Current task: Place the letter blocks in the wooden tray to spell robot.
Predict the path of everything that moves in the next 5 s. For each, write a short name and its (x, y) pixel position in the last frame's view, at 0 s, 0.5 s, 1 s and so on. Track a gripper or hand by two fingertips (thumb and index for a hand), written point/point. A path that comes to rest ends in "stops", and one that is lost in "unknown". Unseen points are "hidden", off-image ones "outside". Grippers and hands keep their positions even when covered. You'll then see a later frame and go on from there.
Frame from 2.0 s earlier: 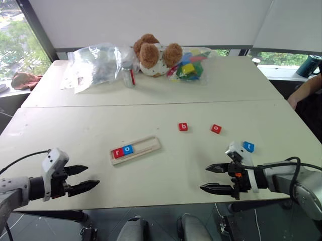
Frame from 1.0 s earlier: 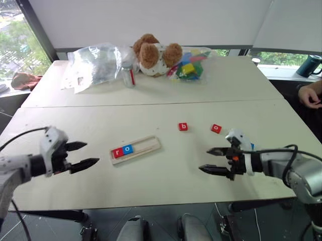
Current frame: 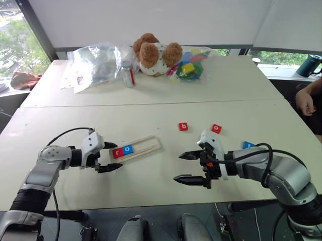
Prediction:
wooden tray: (135, 150) (148, 150) (164, 150) (171, 153) stops
red letter r block: (118, 153) (130, 151) (146, 148) (153, 151) stops
blue letter o block: (127, 150) (140, 149) (156, 147) (164, 151) stops
red letter b block: (183, 127) (185, 127) (185, 127) (185, 127) (183, 127) (182, 127) (182, 124) (219, 150) (220, 153) stops
left gripper: (118, 146)/(123, 165) (132, 144)/(134, 162) (148, 141)/(148, 159) (156, 143)/(155, 162) (129, 135)/(130, 157) (125, 133)/(132, 155) (129, 132)/(135, 154) (145, 139)/(145, 162) (146, 140)/(146, 163) (145, 140)/(145, 164) (144, 141)/(144, 165)
right gripper: (178, 157)/(173, 178) (193, 145)/(184, 161) (211, 135)/(197, 146) (211, 136)/(196, 148) (196, 119)/(180, 129) (189, 126)/(172, 130) (187, 124)/(177, 126) (225, 151)/(213, 153) (229, 146)/(210, 146) (207, 135)/(200, 156) (221, 143)/(219, 164)
human hand: (313, 111)/(310, 115) (315, 114)/(311, 117) (312, 113)/(308, 116) (314, 114)/(309, 117) (313, 108)/(310, 115) (309, 115)/(306, 120) (307, 115)/(303, 120) (310, 117)/(306, 122) stops

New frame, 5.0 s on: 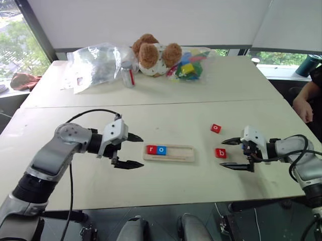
red letter b block: (220, 153) (220, 154) (184, 143) (176, 149) (172, 152) (169, 151) (170, 151) (169, 149) (168, 151) stops
left gripper: (144, 141)/(144, 165) (141, 140)/(142, 164) (127, 141)/(129, 163) (128, 143)/(131, 164) (129, 142)/(132, 163) (129, 143)/(132, 164) (130, 142)/(134, 164) (131, 143)/(135, 165) (131, 143)/(135, 165) (132, 144)/(136, 165) (140, 138)/(143, 160)
right gripper: (221, 143)/(219, 164) (218, 149)/(218, 160) (183, 138)/(182, 149) (175, 143)/(175, 154) (171, 146)/(170, 157) (167, 145)/(167, 157) (169, 145)/(168, 157) (167, 143)/(166, 155) (167, 145)/(166, 156) (167, 146)/(166, 158) (192, 135)/(185, 144)

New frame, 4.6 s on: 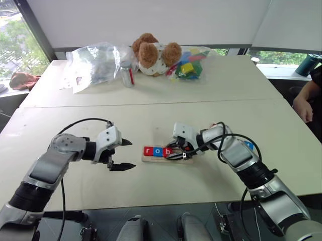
red letter o block: (215, 128) (215, 128) (214, 128) (214, 128) (211, 130) (215, 146) (213, 149) (213, 151) (212, 150) (201, 147) (182, 147)
left gripper: (133, 144)/(136, 165) (141, 136)/(145, 158) (148, 130)/(153, 153) (150, 131)/(155, 153) (151, 134)/(155, 156) (151, 135)/(155, 158) (150, 135)/(153, 157) (144, 134)/(146, 158) (142, 134)/(145, 157) (138, 136)/(141, 158) (133, 140)/(137, 162)
right gripper: (166, 146)/(166, 158) (199, 133)/(190, 140) (224, 124)/(208, 127) (221, 129)/(204, 130) (217, 131)/(204, 132) (222, 146)/(209, 148) (222, 138)/(203, 140) (212, 131)/(204, 149) (213, 141)/(211, 157) (200, 142)/(199, 153) (181, 141)/(180, 152)

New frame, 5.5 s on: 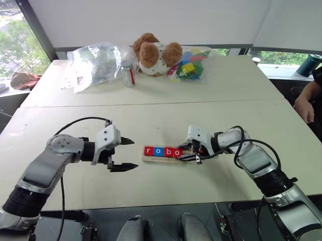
blue letter t block: hidden hidden hidden hidden hidden (248, 146) (246, 145) (231, 147) (223, 150) (223, 150) (221, 149)
left gripper: (135, 143)/(139, 165) (136, 141)/(140, 164) (136, 140)/(141, 162) (137, 138)/(142, 160) (143, 137)/(147, 159) (161, 134)/(164, 158) (159, 135)/(162, 158) (149, 133)/(153, 155) (144, 132)/(148, 154) (143, 133)/(145, 155) (136, 133)/(140, 154)
right gripper: (178, 147)/(177, 159) (177, 143)/(176, 158) (177, 139)/(175, 159) (178, 134)/(176, 157) (196, 129)/(190, 148) (260, 136)/(241, 138) (252, 144)/(235, 146) (237, 148)/(224, 151) (222, 142)/(208, 150) (217, 133)/(202, 148) (223, 139)/(221, 158)

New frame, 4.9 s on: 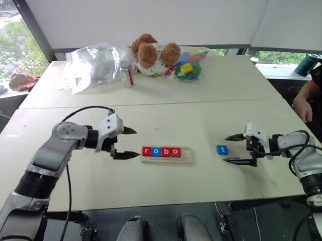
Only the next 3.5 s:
blue letter t block: (222, 150) (211, 145) (191, 148) (187, 150) (184, 151) stops
right gripper: (224, 139)/(222, 159) (211, 139)/(210, 152) (190, 143)/(190, 154) (186, 145)/(186, 156) (183, 145)/(183, 157) (181, 140)/(181, 161) (185, 139)/(184, 160) (184, 146)/(183, 166)

